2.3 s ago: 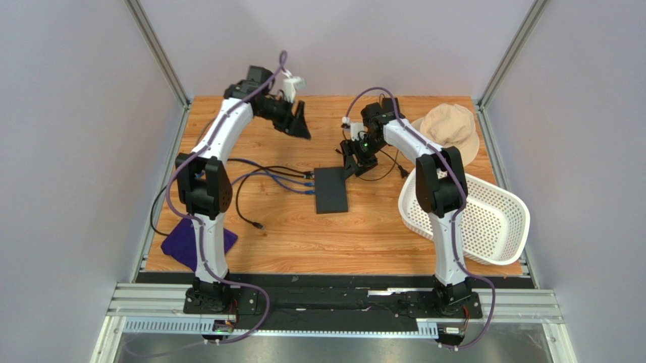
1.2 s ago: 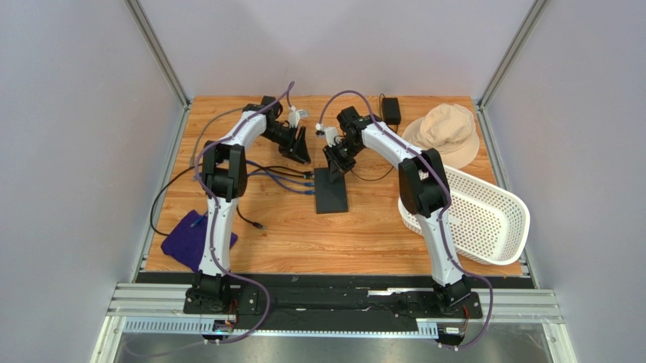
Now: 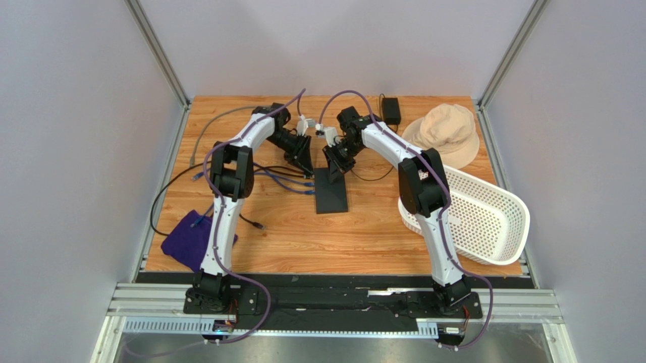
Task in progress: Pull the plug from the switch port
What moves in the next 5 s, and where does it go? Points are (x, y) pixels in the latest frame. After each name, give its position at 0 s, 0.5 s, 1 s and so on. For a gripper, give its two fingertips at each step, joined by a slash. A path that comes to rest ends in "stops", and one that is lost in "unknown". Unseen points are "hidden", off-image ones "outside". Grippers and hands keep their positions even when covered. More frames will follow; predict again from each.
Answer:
black network switch: (331, 190) (331, 190) (331, 190) (331, 190) (333, 192) (335, 195) (337, 197) (337, 199) stops
short black cable: (259, 189) (259, 189) (259, 189) (259, 189) (260, 190) (261, 193) (261, 196) (261, 197) (261, 200) stops
robot's left gripper: (310, 172)/(314, 172) (313, 170)/(313, 170) (310, 171)/(315, 170) (311, 172)/(315, 171) (313, 173)/(315, 173) (317, 177)/(318, 177) (318, 178)/(318, 178) (318, 179)/(318, 179) (315, 174)/(315, 174) (310, 185)/(312, 183) (316, 184)/(318, 183)

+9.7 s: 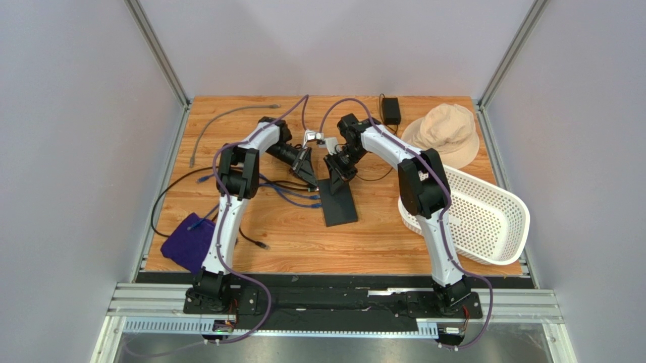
short black cable: (261, 204) (261, 204) (261, 205) (257, 201) (252, 182) (239, 161) stops
robot's left gripper: (317, 185)/(318, 184) (316, 184)/(316, 184) (313, 184)/(313, 184) (300, 168)/(300, 168) (264, 143)/(264, 143) (237, 99)/(249, 105) (274, 101)/(286, 107) (300, 159)/(306, 158) (306, 179)/(311, 178) (311, 184)/(316, 183) (312, 187)/(316, 185)

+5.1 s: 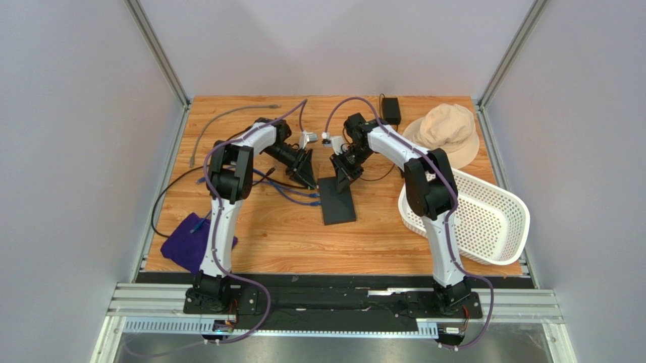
long black cable: (216, 188) (216, 188) (216, 188) (216, 188) (216, 188) (216, 188) (216, 188) (216, 188) (215, 187) (208, 183) (203, 175)
robot's left gripper: (313, 188)/(316, 186) (314, 188)/(317, 186) (315, 187)/(318, 186) (318, 187)/(318, 187) (317, 186)/(317, 186) (317, 180)/(317, 180) (313, 187)/(316, 186) (316, 189)/(319, 188) (317, 189)/(317, 189) (303, 173)/(303, 173) (274, 133)/(274, 133)

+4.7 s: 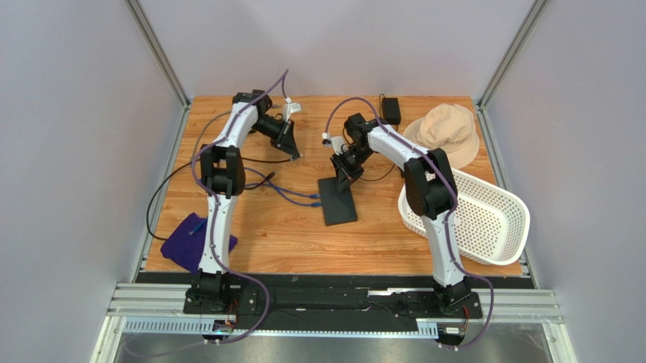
robot's left gripper: (298, 156)/(298, 156) (262, 111)/(262, 111) (282, 87)/(295, 90) (297, 133)/(305, 132) (306, 173)/(313, 173) (310, 189)/(316, 189) (314, 193)/(318, 192) (316, 196)/(320, 195) stops

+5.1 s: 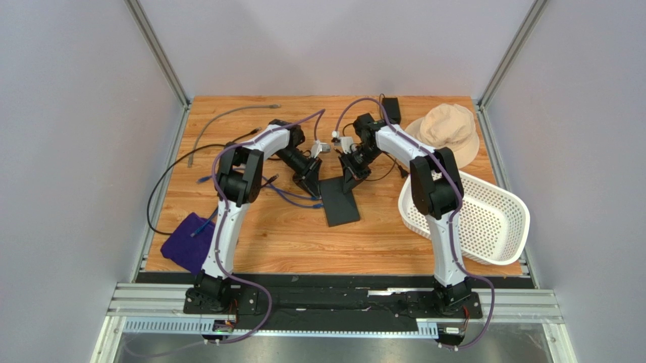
blue ethernet cable: (250, 199) (250, 199) (254, 195) (249, 202) (243, 175) (244, 161) stops
blue ethernet cable: (260, 184) (260, 184) (261, 182) (261, 184) (260, 185) (260, 185) (260, 185) (260, 185) (260, 185) (259, 175) (257, 170)
robot's left gripper: (318, 198)/(319, 198) (319, 198)/(319, 198) (319, 190)/(319, 190) (312, 203)/(312, 203) (297, 148)/(297, 148) (276, 98)/(285, 104) (303, 140)/(303, 140) (319, 182)/(319, 182) (314, 192)/(314, 192) (321, 185)/(321, 185) (315, 168)/(316, 168)
robot's right gripper: (345, 192)/(345, 192) (345, 192)/(345, 192) (345, 192)/(345, 192) (345, 193)/(345, 193) (345, 192)/(345, 192) (345, 192)/(345, 192) (347, 185)/(347, 185) (358, 183)/(358, 183) (369, 201)/(369, 201) (360, 204)/(360, 204) (351, 192)/(351, 192)

